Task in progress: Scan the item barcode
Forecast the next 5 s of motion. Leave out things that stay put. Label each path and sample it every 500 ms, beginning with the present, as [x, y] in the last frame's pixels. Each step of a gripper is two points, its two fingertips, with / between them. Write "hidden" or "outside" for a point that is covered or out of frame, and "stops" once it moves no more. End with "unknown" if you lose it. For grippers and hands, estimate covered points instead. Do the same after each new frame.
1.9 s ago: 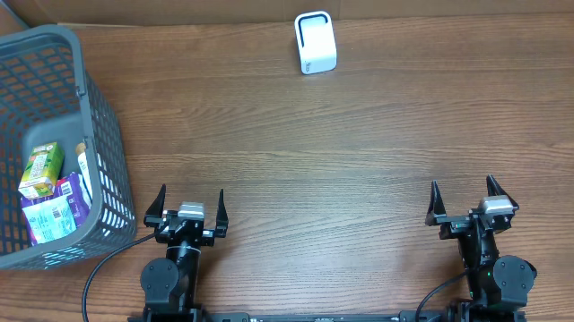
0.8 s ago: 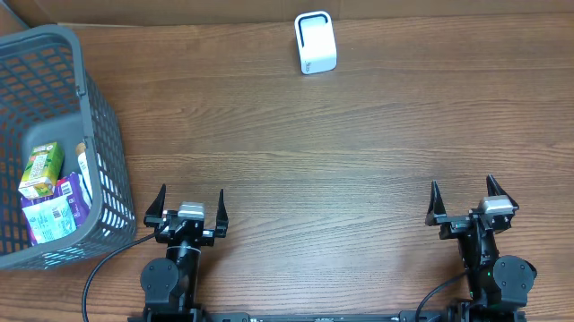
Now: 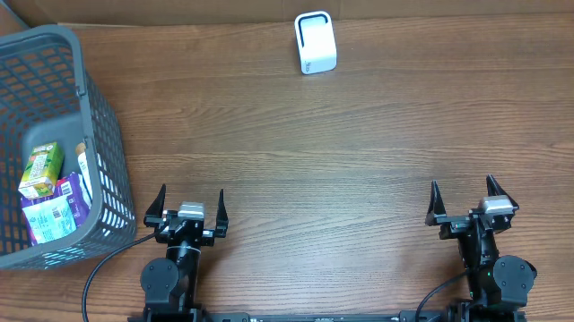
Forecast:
robot's left gripper: [167, 187]/[216, 192] [167, 187]/[216, 192] [166, 188]/[215, 192] [158, 190]/[208, 190] [158, 191]/[207, 189] [158, 191]/[207, 189] [171, 191]/[219, 195] [152, 166]/[209, 173] [147, 142]/[205, 146] [166, 131]/[220, 137] [100, 113]/[164, 100]
robot's right gripper: [434, 182]/[486, 176] [434, 182]/[486, 176] [434, 182]/[486, 176] [434, 182]/[486, 176] [434, 182]/[486, 176] [434, 182]/[486, 176] [430, 182]/[481, 175] [424, 190]/[473, 177] [430, 182]/[482, 164] [426, 161]/[473, 141] [418, 157]/[462, 138]

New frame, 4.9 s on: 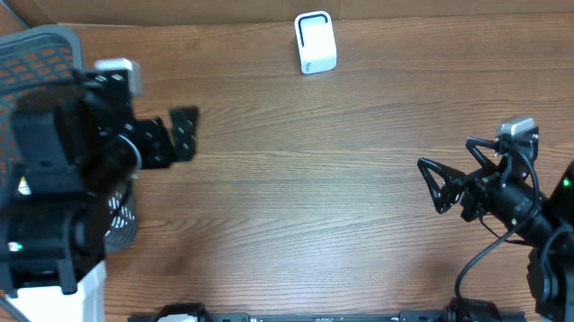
teal packet: hidden [49, 220] [49, 220] [49, 220] [51, 221] [52, 221] [45, 207] [42, 153] [141, 121] [279, 140] [283, 139]
robot's left gripper: [126, 114]/[186, 108] outside/[48, 109] outside [9, 235]/[35, 186] [41, 241]/[64, 199] [63, 230]/[70, 220] [35, 193]/[35, 193] [28, 137]/[28, 137] [128, 76]/[128, 76] [229, 112]/[254, 109] [71, 117]/[115, 85]
robot's right gripper: [419, 160]/[464, 140] [415, 152]/[456, 137] [415, 153]/[455, 139] [415, 154]/[456, 138] [413, 152]/[453, 139] [413, 152]/[452, 139] [412, 151]/[452, 139] [413, 150]/[452, 139] [412, 152]/[451, 141] [411, 156]/[450, 145] [411, 157]/[450, 146]

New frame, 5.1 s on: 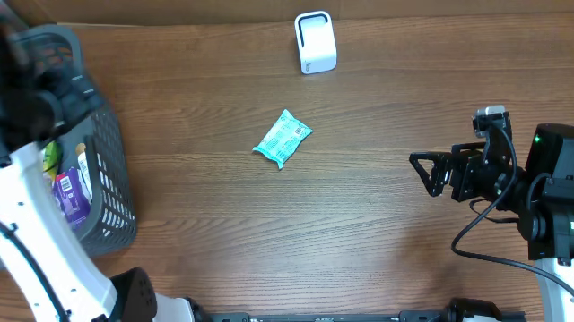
white tube with gold cap: [86, 175] [86, 175] [86, 175] [86, 175] [86, 175] [85, 174] [71, 128] [53, 70] [176, 107] [250, 151] [251, 163]
robot's left gripper: [43, 136]/[85, 98] [22, 190]/[52, 150] [55, 197]/[82, 165] [76, 190]/[102, 162] [94, 197]/[115, 175] [104, 190]/[107, 187] [50, 143]/[52, 141] [47, 80]/[47, 80] [217, 104]/[217, 104] [247, 157]/[252, 156] [226, 173]/[247, 165]

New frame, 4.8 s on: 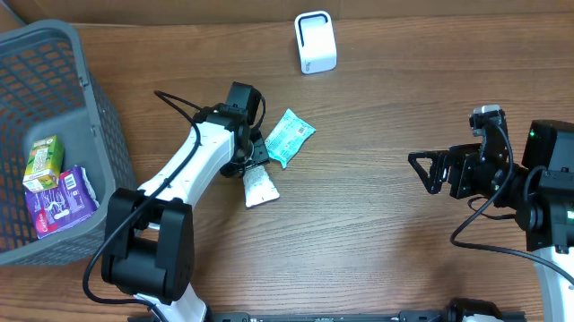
green and yellow carton: [43, 164] [43, 164] [43, 164] [39, 164] [30, 166] [22, 168] [22, 168] [22, 168] [22, 168] [23, 165] [30, 154]
grey plastic basket: [61, 143] [61, 143] [61, 143] [57, 144] [47, 148] [38, 151] stops
purple packet: [61, 201] [61, 201] [61, 201] [55, 203] [41, 207] [27, 211] stops
robot's left gripper: [239, 168]/[259, 160] [184, 166]/[206, 154] [154, 183]/[180, 175] [129, 196]/[155, 186] [117, 198]/[142, 185] [131, 128]/[157, 114] outside/[6, 135] outside/[6, 146] outside/[29, 154] outside/[38, 159] [11, 185]/[49, 165]
robot's right gripper: [410, 158]/[447, 149] [410, 158]/[447, 150] [410, 158]/[447, 150] [410, 158]/[447, 150] [410, 158]/[447, 150] [409, 159]/[447, 151] [409, 160]/[447, 152] [409, 161]/[446, 153] [411, 163]/[449, 156] stops

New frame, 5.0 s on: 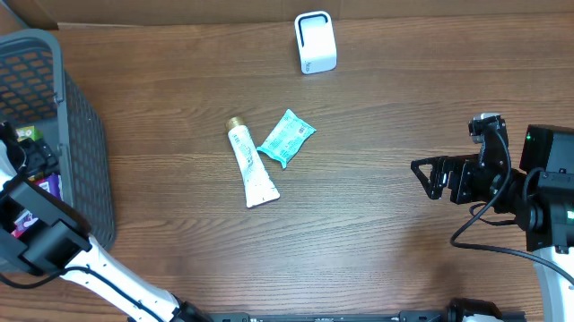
green and yellow carton: [30, 154] [30, 153] [34, 150] [38, 144] [10, 118] [42, 161] [76, 205] [76, 205] [76, 205] [74, 207] [74, 210]
robot's left gripper: [11, 185]/[49, 165] outside/[38, 153] [16, 168]/[44, 155] [35, 160]/[53, 149] outside/[5, 114] outside [13, 88]/[43, 70] outside/[21, 141] [56, 205]/[73, 180] [66, 213]/[87, 187] [59, 211]/[84, 181]

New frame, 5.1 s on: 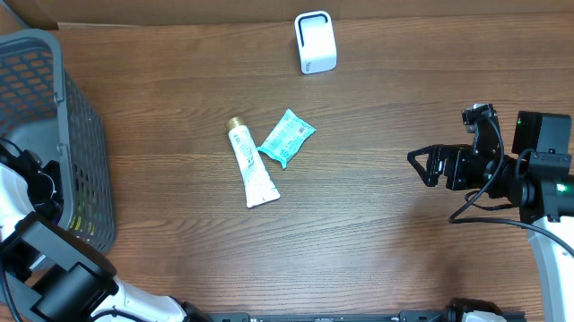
green and yellow carton: [74, 210] [74, 210] [76, 210] [73, 199] [39, 156] [45, 104] [135, 65] [254, 104] [305, 158] [309, 186] [308, 190]
robot's left gripper: [59, 210]/[85, 181] [68, 214]/[94, 190] [79, 217]/[91, 206] [78, 209]/[83, 204] [22, 150]/[28, 143] outside/[3, 79] [138, 66]/[147, 62] [260, 103]/[267, 102] [310, 158]/[317, 158] [302, 185]/[318, 185] [293, 137]/[321, 136]

